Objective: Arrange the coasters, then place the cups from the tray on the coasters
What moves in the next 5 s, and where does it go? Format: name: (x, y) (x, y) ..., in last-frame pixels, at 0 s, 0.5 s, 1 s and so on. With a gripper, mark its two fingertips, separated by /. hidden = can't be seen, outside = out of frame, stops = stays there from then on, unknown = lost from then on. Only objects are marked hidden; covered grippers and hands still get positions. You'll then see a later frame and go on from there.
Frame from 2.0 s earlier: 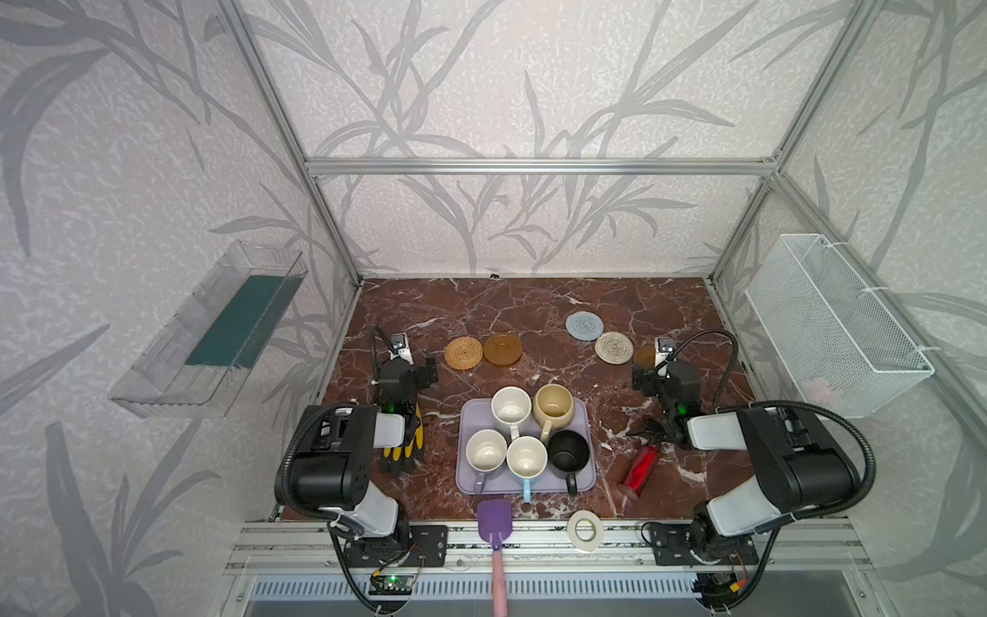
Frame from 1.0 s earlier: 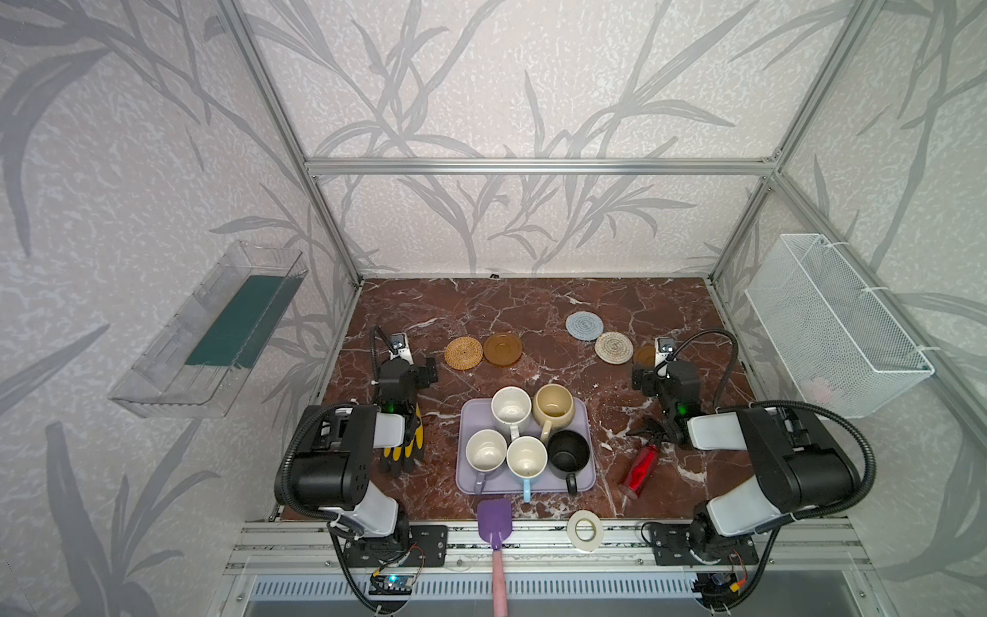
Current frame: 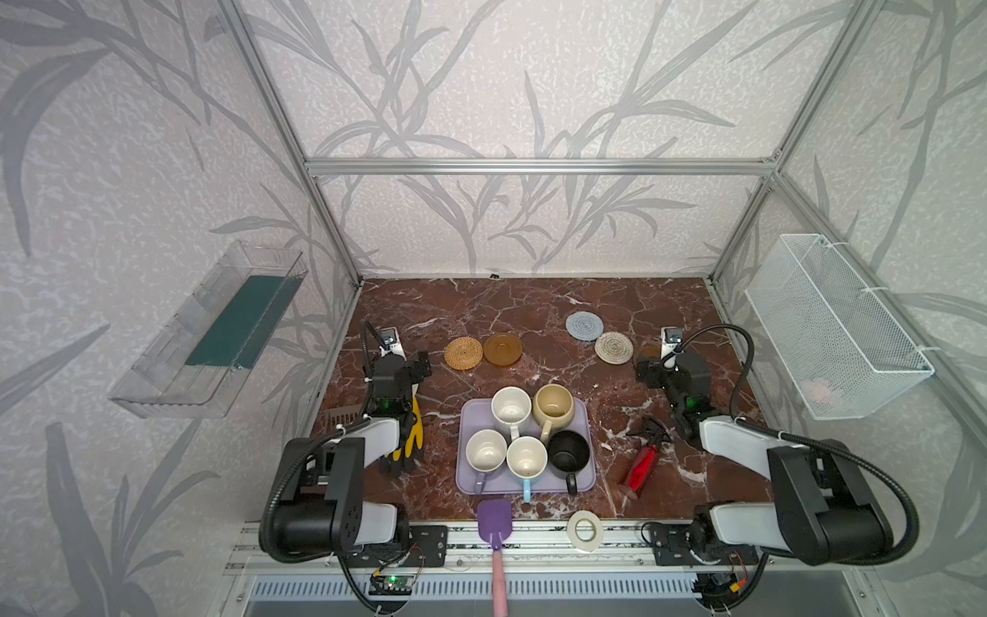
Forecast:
woven tan coaster: (463, 353) (463, 353) (463, 353) (463, 353) (463, 353) (463, 353) (461, 356) (455, 364) (450, 369) stops
robot's left gripper: (378, 355)/(417, 347) (374, 337)/(410, 319) (408, 328)/(441, 311) (434, 349)/(464, 340) (440, 356)/(464, 350) (441, 350)/(464, 347) (442, 353)/(461, 351) (436, 359)/(455, 358) (428, 368)/(448, 366) (425, 350)/(454, 346) (453, 339)/(482, 332)
robot's right gripper: (640, 353)/(680, 352) (636, 342)/(674, 344) (608, 340)/(644, 341) (568, 346)/(602, 340) (563, 348)/(596, 344) (563, 352)/(595, 347) (560, 359)/(593, 354) (560, 357)/(592, 352) (560, 355)/(592, 351) (560, 354)/(593, 352) (574, 343)/(607, 342)

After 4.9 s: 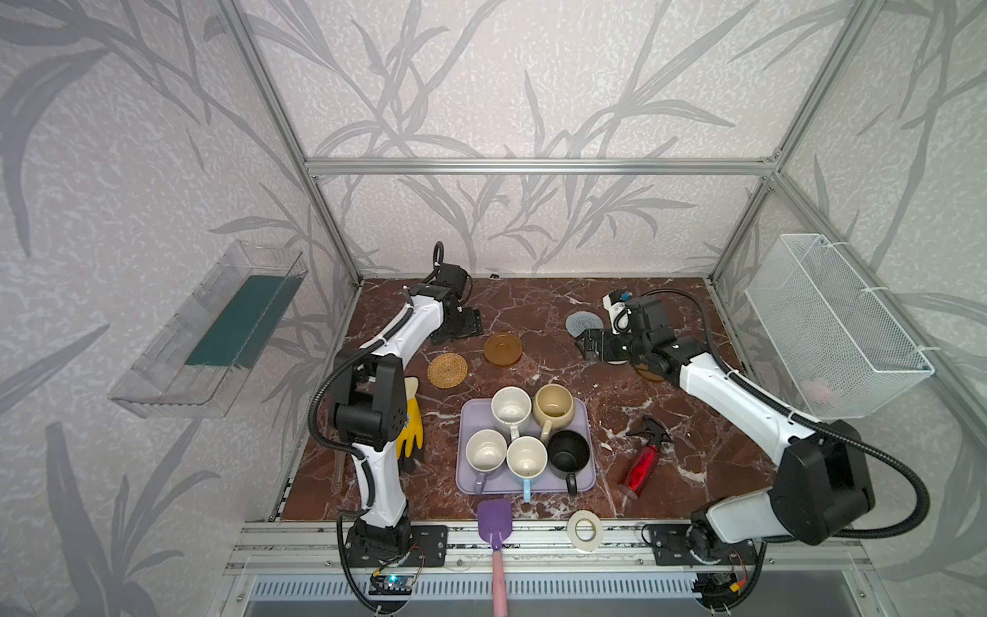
brown wooden coaster: (503, 350) (503, 350) (503, 350) (503, 350) (501, 352) (496, 360) (493, 366) stops
robot's left gripper: (448, 338)/(478, 331) (468, 347)/(491, 343) (476, 349)/(498, 346) (478, 351)/(499, 350) (480, 353)/(497, 352) (476, 360)/(491, 360) (473, 366)/(488, 366) (471, 370)/(488, 369) (471, 371)/(488, 370) (460, 349)/(497, 345) (481, 322)/(517, 312)

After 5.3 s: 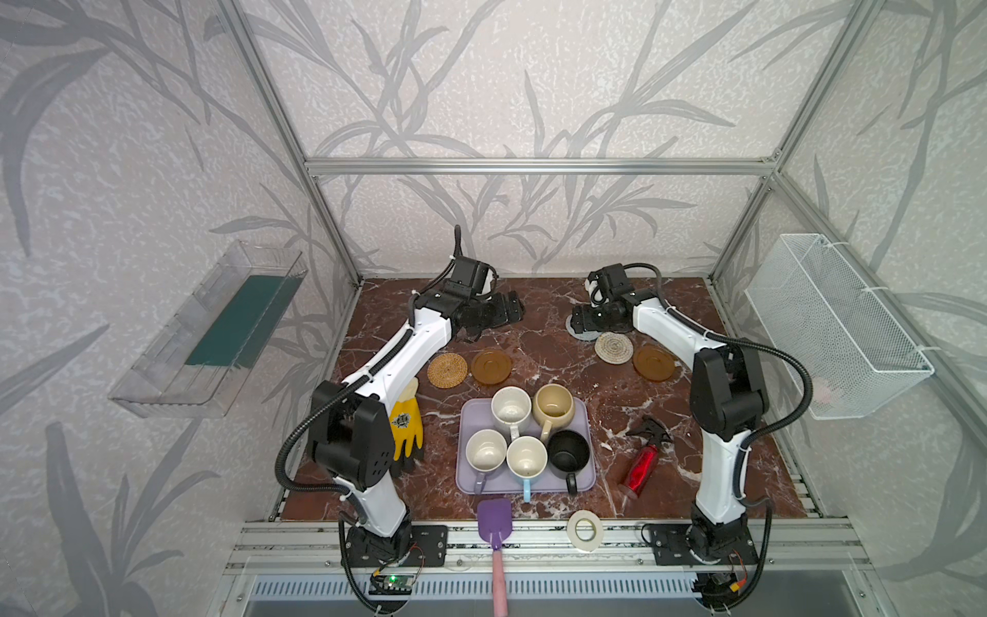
light blue coaster: (585, 325) (585, 325) (585, 325) (579, 327) (569, 340) (556, 356) (542, 367) stops
robot's left gripper: (492, 322)/(525, 311) (493, 326)/(526, 314) (498, 333)/(530, 321) (497, 334)/(530, 321) (494, 338)/(527, 326) stops
robot's right gripper: (570, 324)/(597, 323) (567, 318)/(588, 317) (568, 327)/(588, 325) (564, 330)/(581, 327) (552, 344)/(569, 338) (543, 363)/(560, 357) (525, 376)/(542, 369) stops

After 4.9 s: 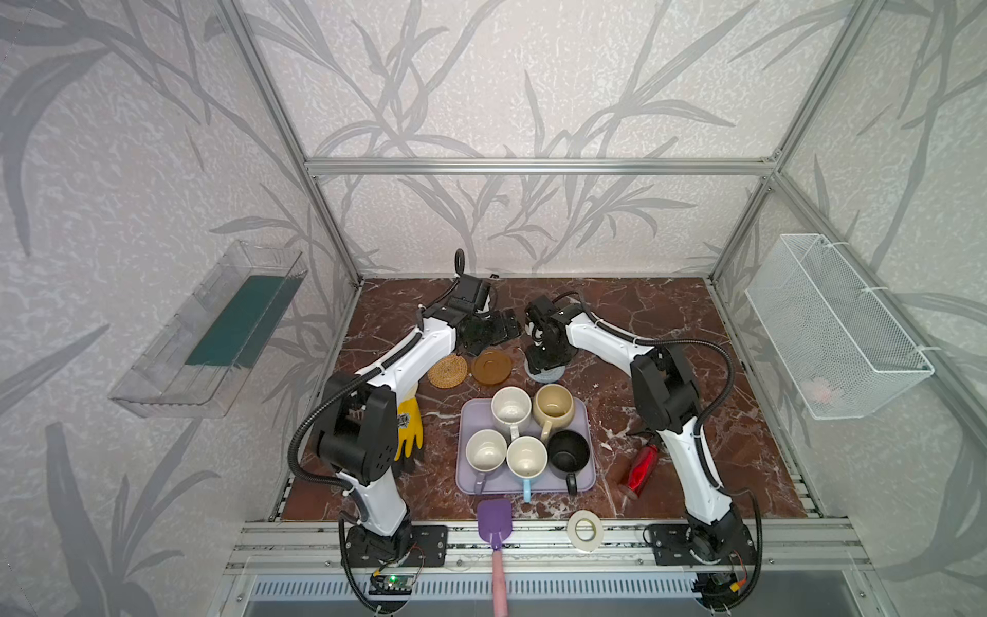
robot's left gripper: (490, 344)/(522, 329) (491, 344)/(523, 330) (490, 338)/(522, 324) (493, 336)/(524, 322) (506, 343)/(538, 330) (513, 336)/(545, 323) (516, 331)/(548, 319) (520, 335)/(551, 323) stops
robot's right gripper: (529, 372)/(547, 366) (529, 368)/(548, 363) (529, 356)/(563, 347) (558, 349)/(595, 344) (573, 351)/(609, 348) (580, 346)/(615, 341) (578, 345)/(612, 341) (580, 348)/(612, 343) (583, 349)/(610, 344) (587, 355)/(610, 350) (585, 358)/(602, 353)

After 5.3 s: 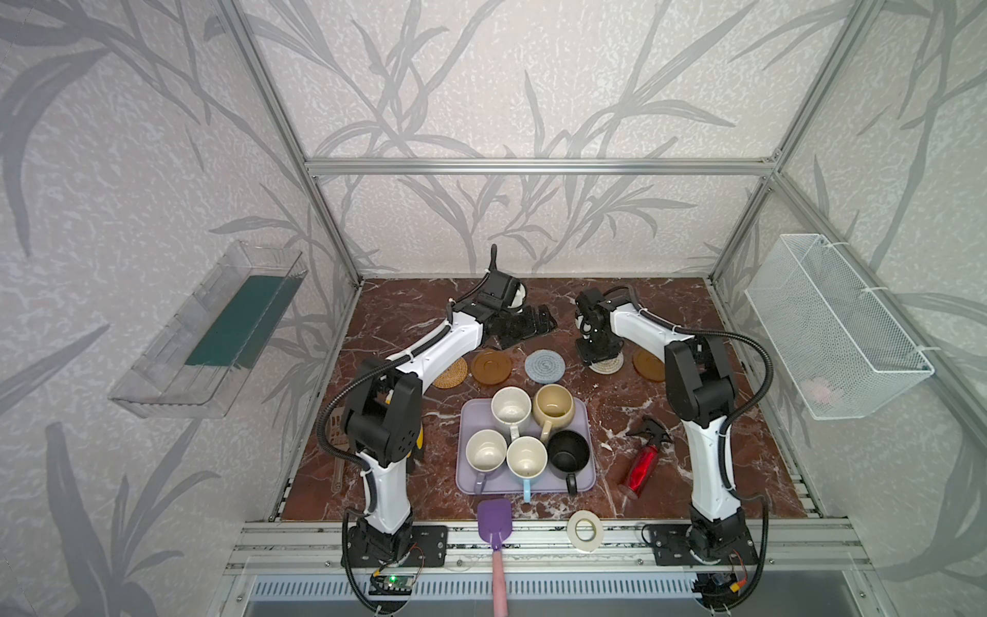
robot's left gripper: (527, 337)/(557, 326) (525, 342)/(556, 331) (520, 344)/(553, 334) (518, 345)/(551, 336) (517, 345)/(550, 336) (517, 331)/(553, 324) (534, 327)/(571, 323) (551, 330)/(587, 325) (552, 333)/(587, 329) (549, 342)/(584, 338) (549, 344)/(584, 341)
robot's right gripper: (582, 364)/(598, 360) (572, 372)/(589, 368) (568, 376)/(585, 373) (567, 375)/(585, 371) (565, 365)/(595, 359) (583, 352)/(620, 344) (615, 353)/(654, 352) (620, 355)/(656, 353) (620, 357)/(652, 354) (627, 361)/(655, 357) (631, 364)/(654, 361)

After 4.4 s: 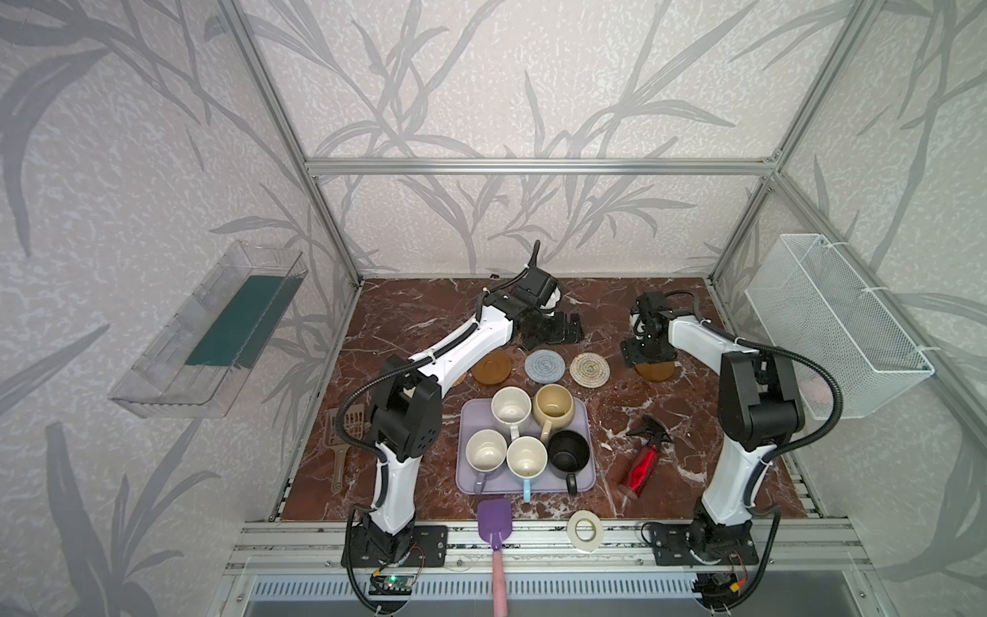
brown wooden coaster: (654, 362) (654, 362) (654, 364) (649, 366) (643, 368) (640, 369) stops
robot's right gripper: (626, 362)/(655, 357) (632, 363)/(655, 360) (630, 366)/(649, 363) (629, 367)/(644, 365) (621, 371)/(636, 369) (616, 374)/(631, 371) (617, 375)/(631, 372) (611, 377)/(625, 374) stops

